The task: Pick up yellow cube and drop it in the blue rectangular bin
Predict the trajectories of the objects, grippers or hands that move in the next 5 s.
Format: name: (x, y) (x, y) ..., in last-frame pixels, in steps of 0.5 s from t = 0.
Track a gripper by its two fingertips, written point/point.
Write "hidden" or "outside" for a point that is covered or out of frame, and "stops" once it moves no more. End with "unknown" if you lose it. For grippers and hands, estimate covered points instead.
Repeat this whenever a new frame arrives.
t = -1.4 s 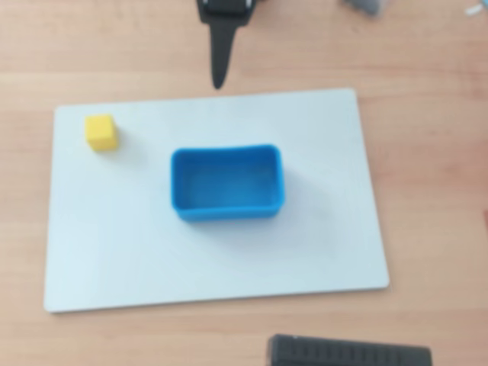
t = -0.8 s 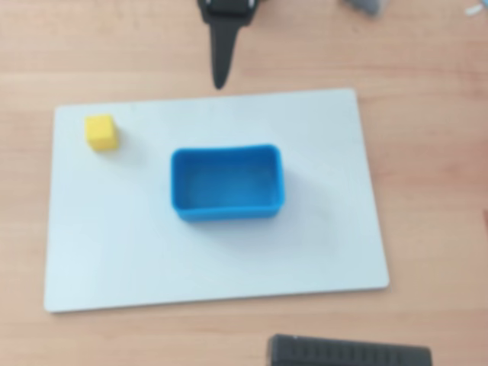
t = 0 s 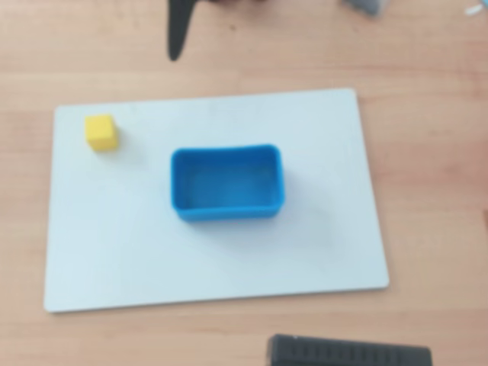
yellow cube: (101, 133) (101, 133) (101, 133) (101, 133) (101, 133) (102, 132) (102, 132) (101, 126) (133, 128) (180, 135) (208, 153)
gripper: (175, 62)/(175, 62) (132, 68)/(132, 68) (92, 107)/(92, 107) (87, 118)/(87, 121) (93, 113)/(93, 137) (96, 115)/(96, 138) (88, 124)/(88, 147) (95, 123)/(95, 137) (127, 126)/(125, 140) (165, 126)/(165, 142) (214, 150)/(217, 165)

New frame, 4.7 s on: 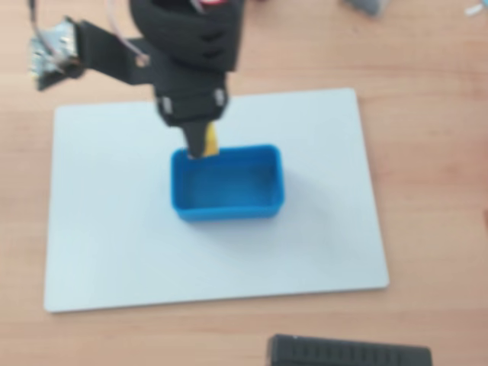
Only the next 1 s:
yellow cube: (203, 140) (211, 163) (220, 186)
gripper: (193, 131)/(195, 147) (219, 162)/(222, 177) (218, 166)/(222, 185)

